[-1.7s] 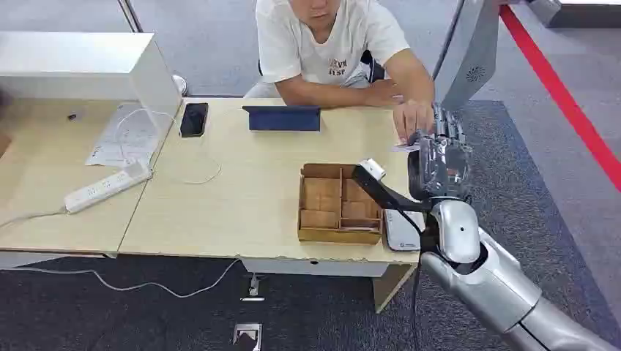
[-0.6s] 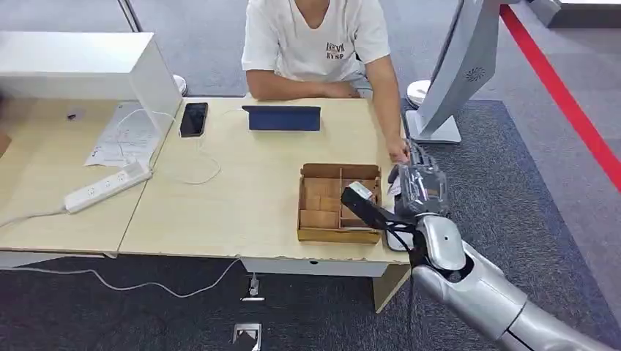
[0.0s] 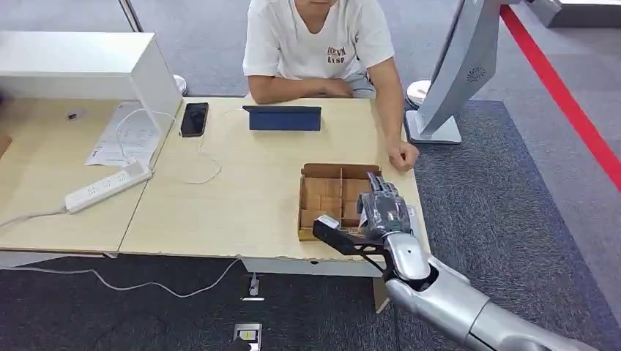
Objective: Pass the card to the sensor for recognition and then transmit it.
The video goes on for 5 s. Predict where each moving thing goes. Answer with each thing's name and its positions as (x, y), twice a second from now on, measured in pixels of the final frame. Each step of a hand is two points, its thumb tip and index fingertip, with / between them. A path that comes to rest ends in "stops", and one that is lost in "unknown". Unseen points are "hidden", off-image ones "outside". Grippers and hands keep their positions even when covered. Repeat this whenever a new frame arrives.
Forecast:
white ID card: (370, 217) (397, 194) (411, 188) (404, 208) (400, 218) (398, 222) (398, 225) (399, 224) (392, 212) (373, 185) (353, 165)
robot hand: (360, 204)/(370, 173) (390, 182)/(409, 150) (408, 176)/(431, 144) (408, 196)/(428, 164) (403, 211)/(422, 180) (398, 222)/(414, 192) (398, 228)/(414, 200) (401, 227)/(420, 201) (394, 211)/(412, 184) (368, 177)/(382, 141) (344, 151)/(353, 109)
human hand on the right: (394, 167)/(402, 169) (392, 167)/(400, 169) (391, 167)/(399, 170) (390, 168)/(398, 170) (382, 167)/(393, 179) (367, 164)/(380, 175) (367, 164)/(377, 176) (371, 165)/(379, 177) (368, 161)/(375, 171) (361, 152)/(368, 164) (350, 149)/(357, 160)

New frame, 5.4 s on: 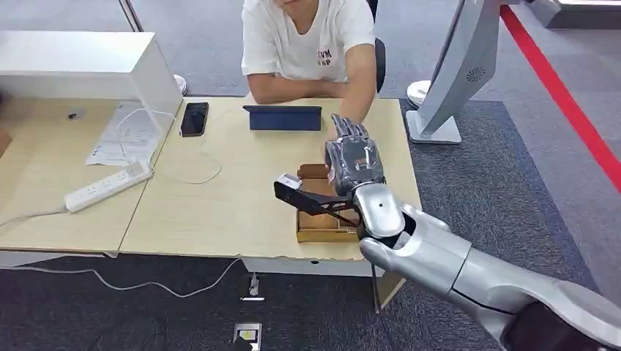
white ID card: (339, 173) hidden (330, 152) (327, 156) (320, 159) (336, 158) (356, 156) (353, 157) stops
robot hand: (329, 159)/(334, 115) (338, 148)/(343, 117) (343, 170)/(358, 106) (368, 222)/(369, 155) (363, 244)/(379, 181) (355, 255)/(361, 195) (348, 264)/(338, 205) (342, 264)/(330, 208) (347, 262)/(335, 208) (359, 256)/(352, 204) (363, 253)/(356, 201)
human hand on the right: (328, 163)/(337, 170) (336, 142)/(343, 153) (341, 158)/(347, 165) (340, 161)/(348, 169) (336, 163)/(348, 169) (347, 156)/(355, 163) (360, 149)/(364, 156) stops

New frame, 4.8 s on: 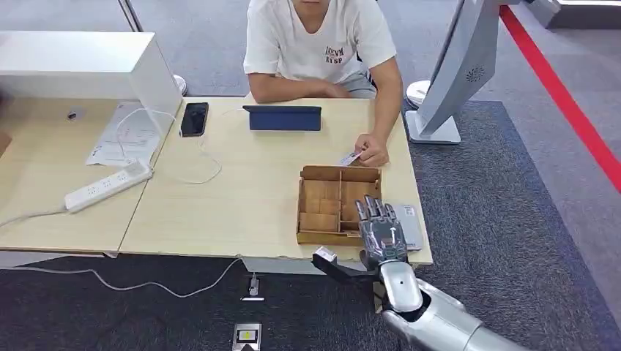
tan card: (360, 233) (360, 233) (360, 233) hidden (365, 225) (375, 177) (365, 163) (350, 149) hidden hidden hidden
robot hand: (363, 254)/(357, 202) (362, 252)/(355, 201) (355, 233)/(361, 196) (354, 228)/(362, 193) (355, 221)/(368, 181) (368, 175)/(376, 138) (361, 157)/(369, 119) (343, 140)/(348, 99) (334, 143)/(327, 101) (332, 144)/(315, 94) (396, 128)/(368, 54)
human hand on the right: (356, 150)/(360, 158) (356, 150)/(360, 158) (356, 150)/(360, 158) (355, 150)/(360, 158) (355, 150)/(360, 158) (349, 153)/(355, 163) (353, 150)/(364, 155) (343, 141)/(352, 145) (342, 129)/(349, 137) (359, 135)/(367, 145) (337, 164)/(343, 176)

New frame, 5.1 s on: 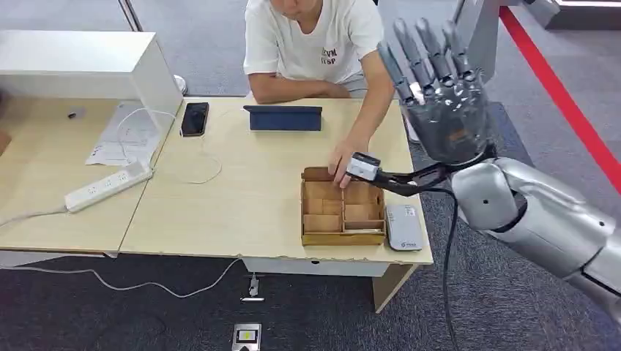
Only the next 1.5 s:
human hand on the left: (343, 87)/(351, 95) (350, 93)/(354, 104) (358, 99)/(356, 112) (364, 104)/(358, 119)
human hand on the right: (331, 171)/(336, 183) (342, 168)/(350, 174) (354, 164)/(365, 165) (363, 162)/(376, 157)

